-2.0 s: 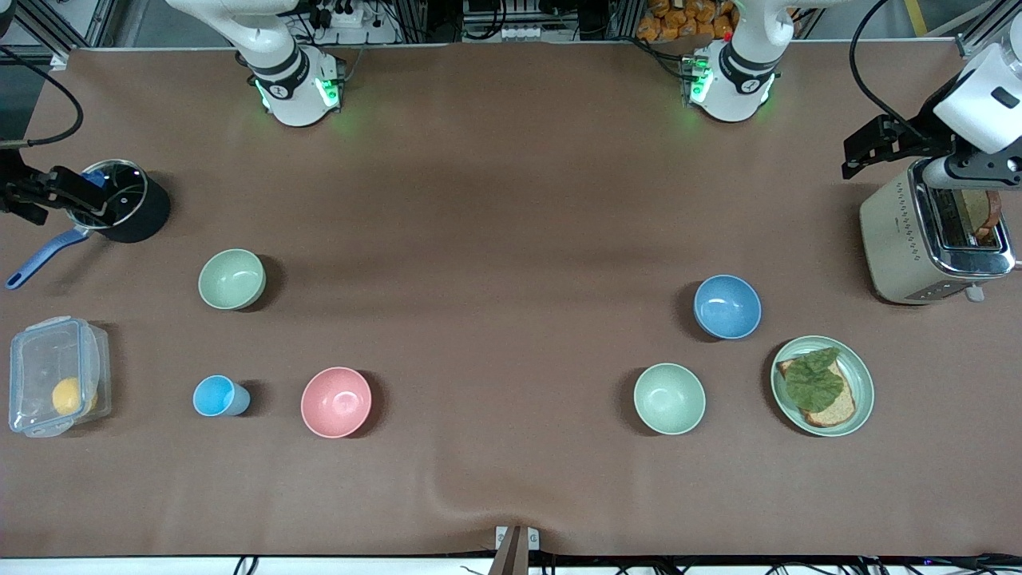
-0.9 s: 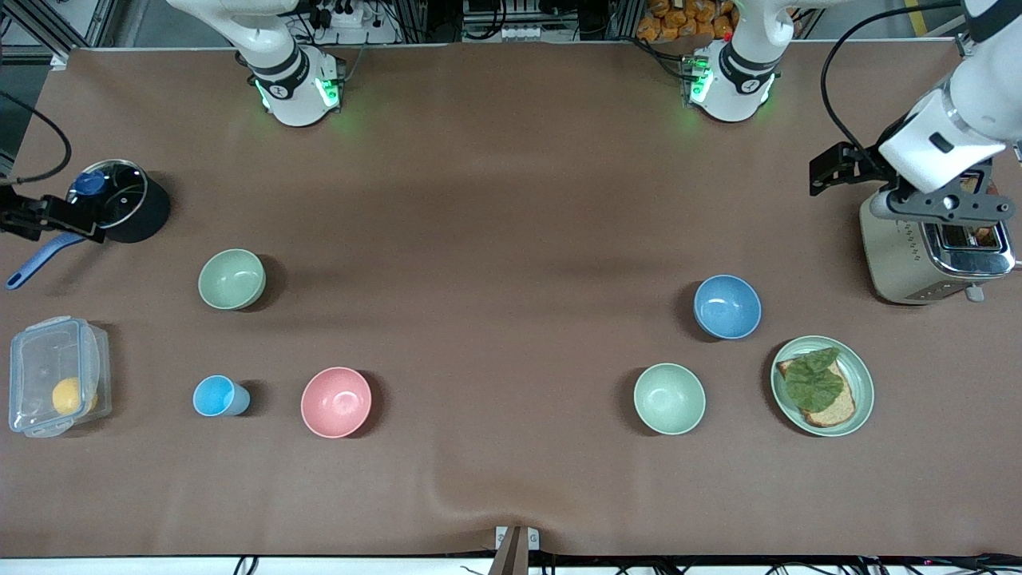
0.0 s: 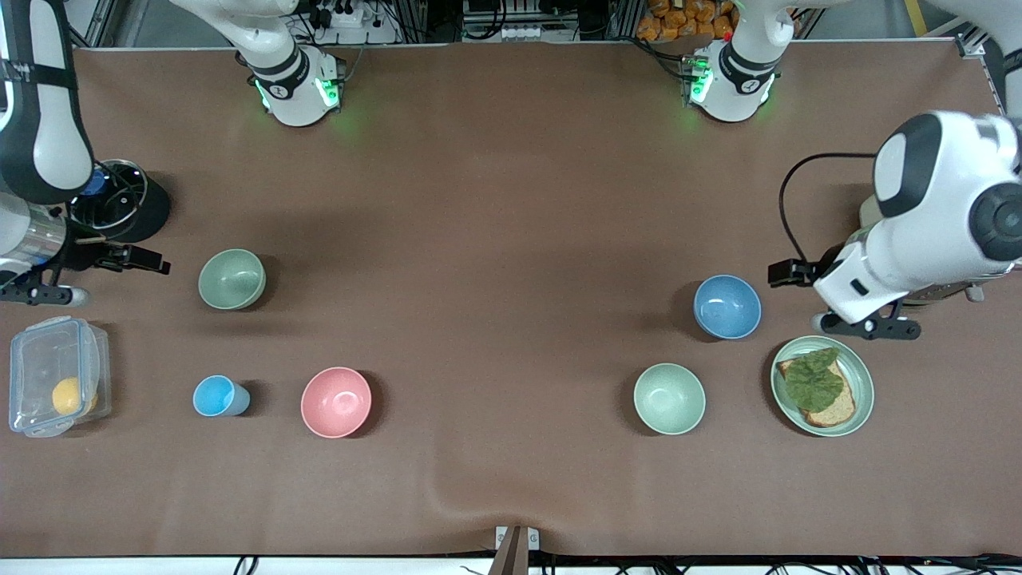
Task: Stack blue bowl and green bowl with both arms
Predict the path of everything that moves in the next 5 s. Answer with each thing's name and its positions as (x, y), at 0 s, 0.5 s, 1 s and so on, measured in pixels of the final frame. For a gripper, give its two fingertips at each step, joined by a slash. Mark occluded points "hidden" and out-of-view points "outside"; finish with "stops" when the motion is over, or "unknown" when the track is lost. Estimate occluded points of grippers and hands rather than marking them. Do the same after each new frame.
green bowl: (232, 280) (232, 280) (232, 280) (232, 280) (233, 280) (240, 283) (247, 285) (269, 288) (307, 291) (356, 284) (412, 270)
blue bowl: (727, 307) (727, 307) (727, 307) (727, 307) (726, 307) (724, 310) (722, 314) (730, 323) (746, 331) (726, 329) (684, 322)
robot's left gripper: (774, 283)/(828, 287) (765, 294)/(816, 296) (753, 305)/(799, 306) (745, 307)/(789, 308) (734, 308)/(777, 309) (731, 310)/(769, 311) (744, 313)/(751, 313) (758, 324)/(760, 324) (783, 336)/(786, 336) (769, 323)/(772, 323) (702, 311)/(705, 310)
robot's right gripper: (123, 267)/(166, 269) (160, 271)/(198, 274) (172, 278)/(209, 281) (187, 284)/(214, 286) (199, 286)/(204, 286) (205, 279)/(206, 279) (206, 279)/(207, 279) (242, 279)/(244, 279) (288, 275)/(290, 276) (338, 278)/(339, 279) (403, 261)/(404, 262)

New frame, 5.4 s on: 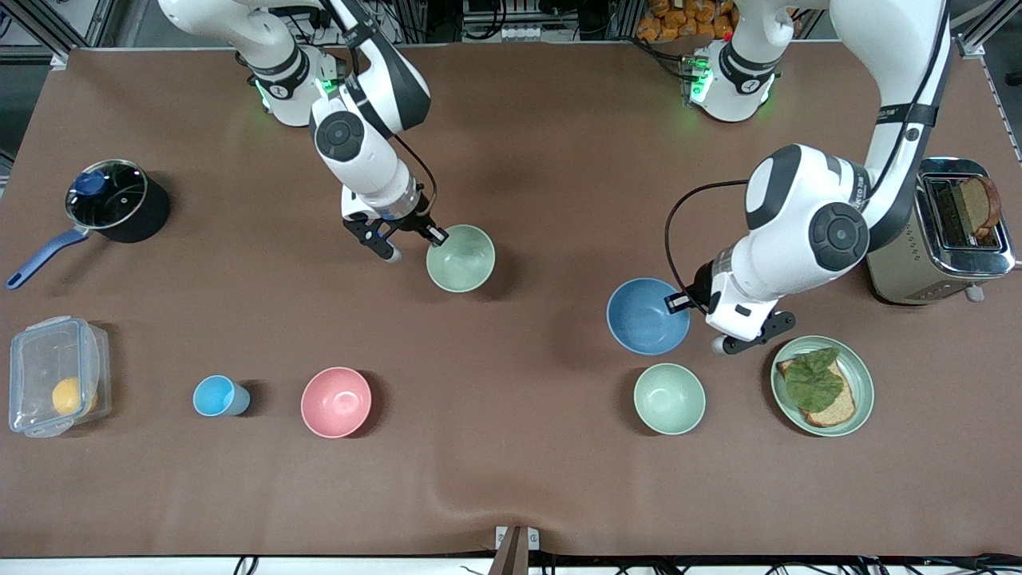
blue bowl: (648, 316) (640, 316) (637, 316) (597, 304) (557, 291) (519, 277) (490, 260) (470, 250) (467, 253) stops
robot's left gripper: (674, 305)/(677, 304) (665, 305)/(667, 304) (663, 305)/(666, 304) (620, 309)/(622, 308) (585, 295)/(587, 294) (544, 265)/(546, 264) (514, 245)/(517, 245) (498, 239)/(500, 238) (493, 242)/(496, 241) stops
robot's right gripper: (436, 241)/(437, 242) (439, 241)/(440, 242) (447, 242)/(448, 243) (444, 242)/(448, 246) (423, 233)/(443, 256) (392, 241)/(406, 277) (405, 244)/(414, 279) (416, 249)/(419, 285) (425, 251)/(424, 288) stops

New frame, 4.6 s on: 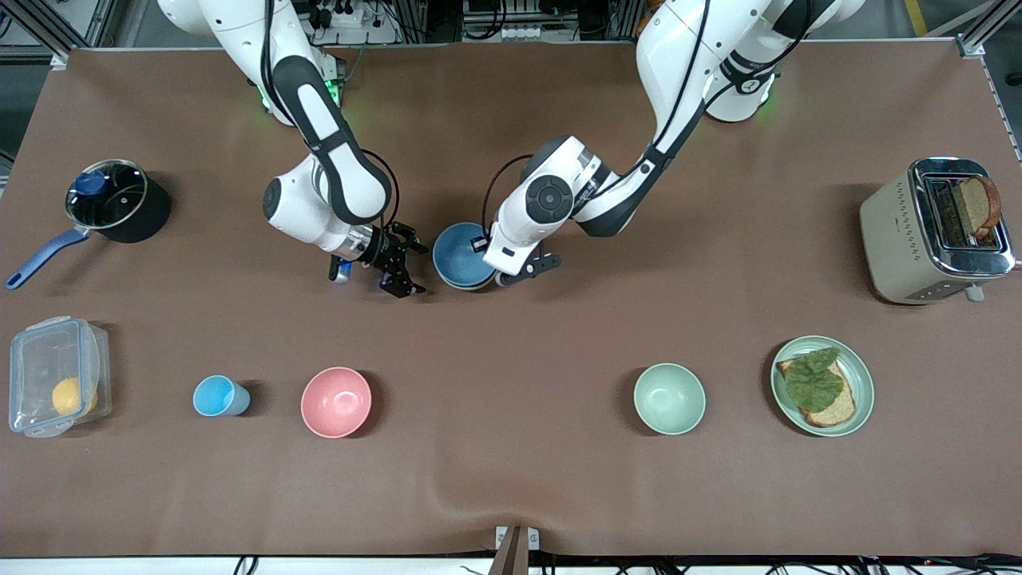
robot's left gripper: (490, 245)/(493, 244) (481, 244)/(496, 239) (454, 252)/(492, 238) (490, 281)/(531, 264) (605, 304)/(647, 277) (734, 298)/(775, 266) (755, 280)/(798, 248) (801, 262)/(854, 242) (818, 242)/(878, 230) (804, 213)/(868, 205) (821, 204)/(888, 202)
robot's right gripper: (426, 252)/(423, 289) (426, 252)/(423, 289) (426, 252)/(425, 288) (398, 247)/(407, 282) (301, 231)/(325, 264) (228, 233)/(263, 263) (145, 241)/(187, 260) (100, 229)/(146, 246) (19, 168)/(73, 182) outside/(59, 189) (5, 190)/(67, 206)

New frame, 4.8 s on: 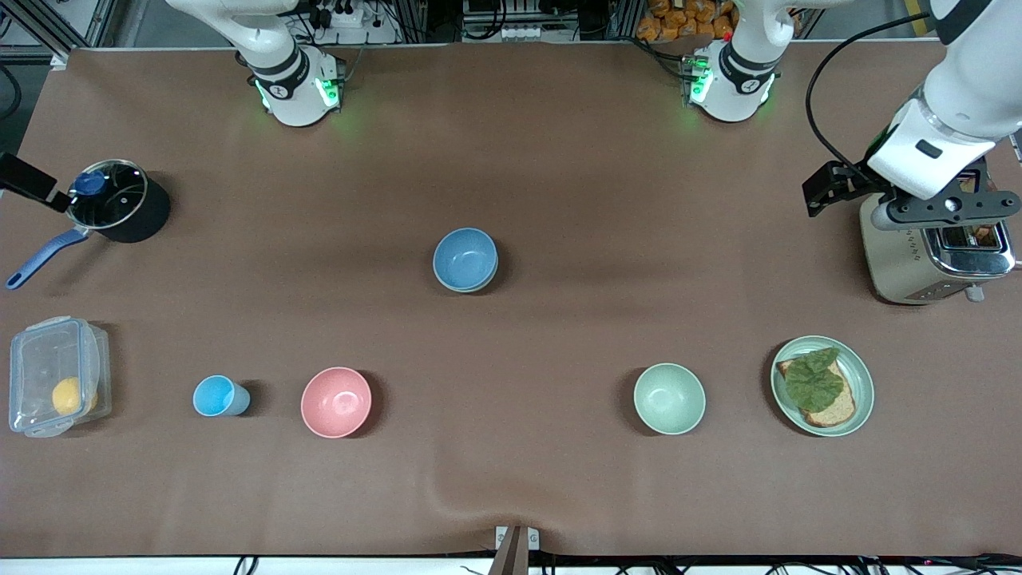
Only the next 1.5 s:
robot's left gripper: (812, 212)/(878, 208) (838, 199)/(906, 196) (855, 185)/(924, 188) (852, 182)/(919, 186)

